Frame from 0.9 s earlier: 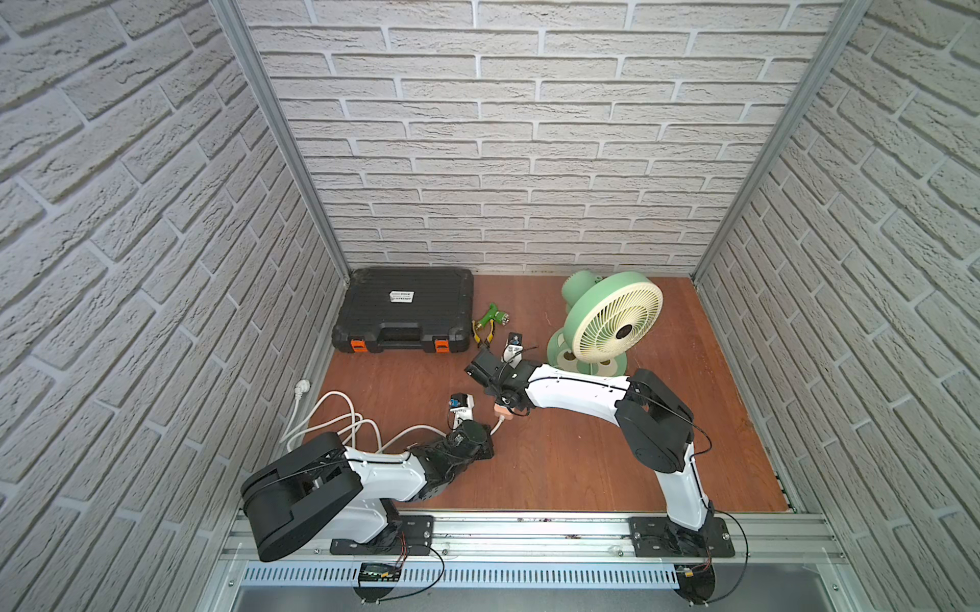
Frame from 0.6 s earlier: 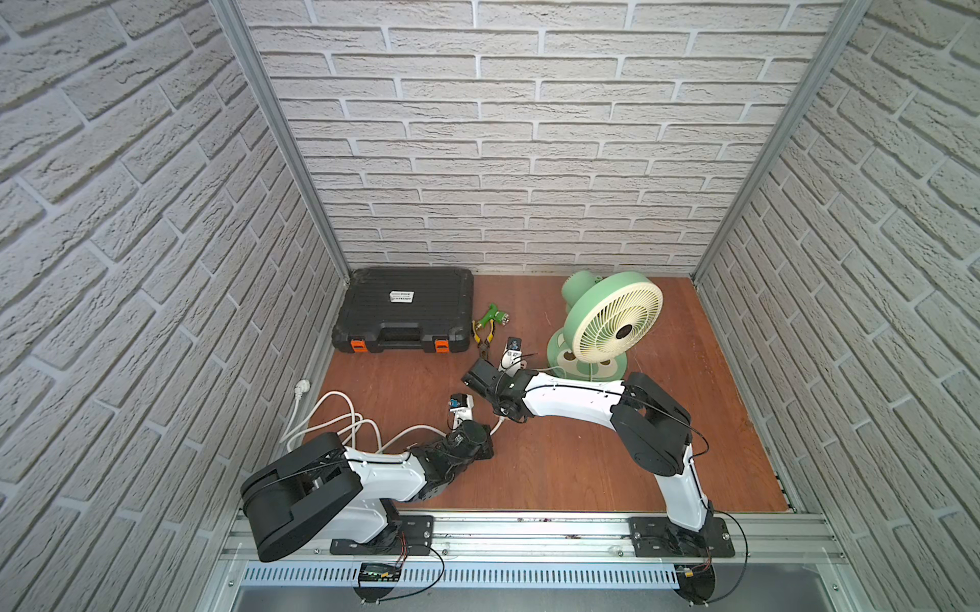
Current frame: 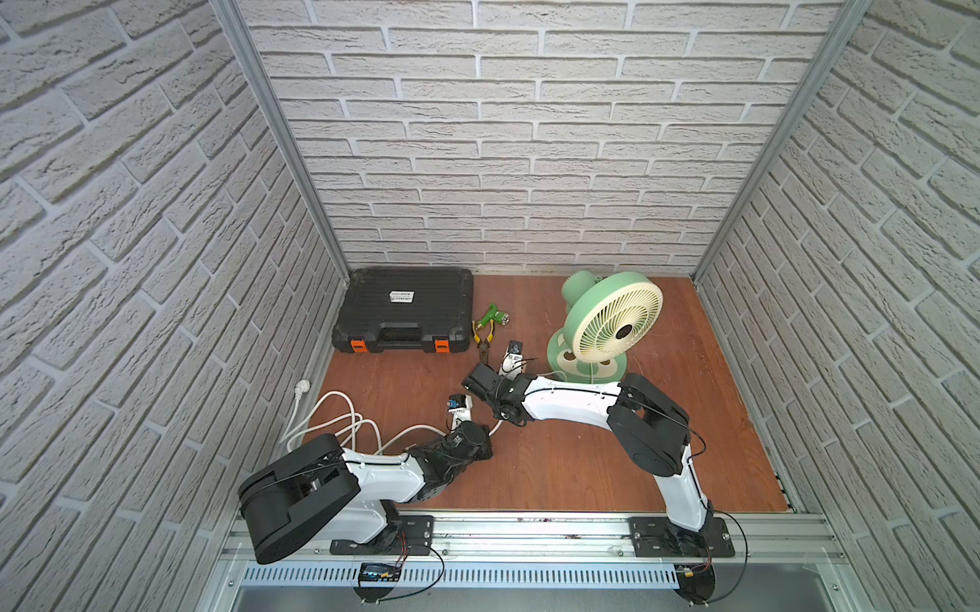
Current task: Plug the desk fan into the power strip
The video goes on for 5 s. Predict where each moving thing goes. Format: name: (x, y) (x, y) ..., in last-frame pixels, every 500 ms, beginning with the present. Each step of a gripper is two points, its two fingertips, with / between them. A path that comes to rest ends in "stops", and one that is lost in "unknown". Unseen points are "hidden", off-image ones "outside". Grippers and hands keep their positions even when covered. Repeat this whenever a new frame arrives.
robot's left gripper: (485, 431)/(488, 430) (484, 432)/(486, 431) (477, 423)/(484, 421) (473, 425)/(480, 423) (474, 424)/(482, 422) (471, 424)/(480, 421) (472, 418)/(483, 414) (440, 347)/(477, 337) (373, 330)/(411, 313) (368, 362)/(404, 355) (379, 358)/(415, 354)
robot's right gripper: (508, 381)/(513, 382) (508, 381)/(513, 382) (506, 383)/(511, 384) (506, 383)/(511, 384) (498, 382)/(512, 384) (488, 396)/(513, 396) (497, 426)/(526, 420) (586, 378)/(632, 373) (706, 360)/(744, 388) (667, 369)/(704, 387) (633, 355)/(669, 360)

